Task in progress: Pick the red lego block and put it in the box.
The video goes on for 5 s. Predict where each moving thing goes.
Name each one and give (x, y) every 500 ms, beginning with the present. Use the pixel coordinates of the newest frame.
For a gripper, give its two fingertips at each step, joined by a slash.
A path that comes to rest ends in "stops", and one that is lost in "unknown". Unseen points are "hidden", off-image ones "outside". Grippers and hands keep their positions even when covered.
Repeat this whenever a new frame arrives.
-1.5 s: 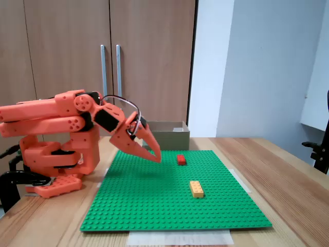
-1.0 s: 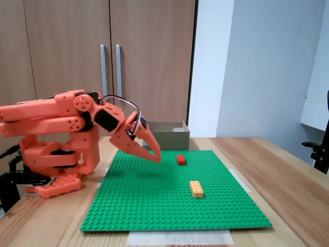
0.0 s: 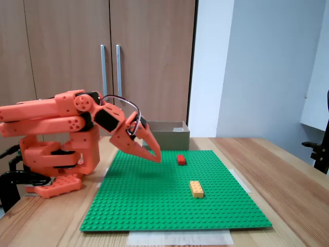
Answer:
gripper: (157, 170)/(157, 170) (157, 170)/(157, 170) (157, 170)/(157, 170) (157, 170)/(157, 170) (157, 170)/(157, 170) (157, 170)/(157, 170) (157, 170)/(157, 170) (156, 171)/(156, 171) (154, 161)/(154, 161) (157, 152)/(170, 148) (165, 148)/(185, 145)

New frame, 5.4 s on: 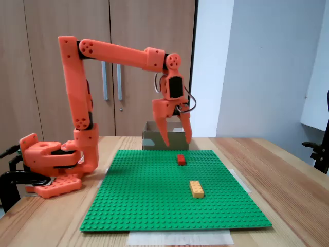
red lego block: (181, 160) (181, 160) (181, 160) (181, 160) (181, 160) (181, 160) (174, 158) (174, 143) (171, 129) (169, 115) (164, 121)
gripper: (170, 149)/(187, 147) (173, 155)/(190, 155) (173, 159)/(189, 160) (173, 162)/(188, 163) (175, 163)/(189, 164) (174, 165)/(183, 165) (170, 161)/(175, 162) (172, 148)/(177, 148) (172, 127)/(177, 126) (167, 118)/(171, 117) (160, 126)/(163, 125)

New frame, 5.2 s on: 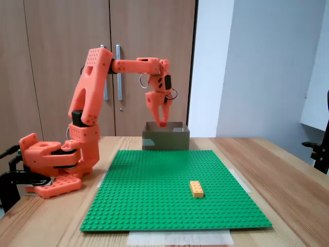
red lego block: (162, 124) (166, 130) hidden hidden hidden hidden hidden hidden hidden hidden hidden
gripper: (160, 127)/(163, 126) (163, 135)/(166, 134) (165, 143)/(168, 141) (163, 145)/(171, 142) (164, 126)/(169, 123) (178, 102)/(178, 102) (185, 102)/(185, 102) (171, 140)/(171, 140) (164, 162)/(164, 162) (161, 169)/(161, 169) (158, 172)/(158, 172)

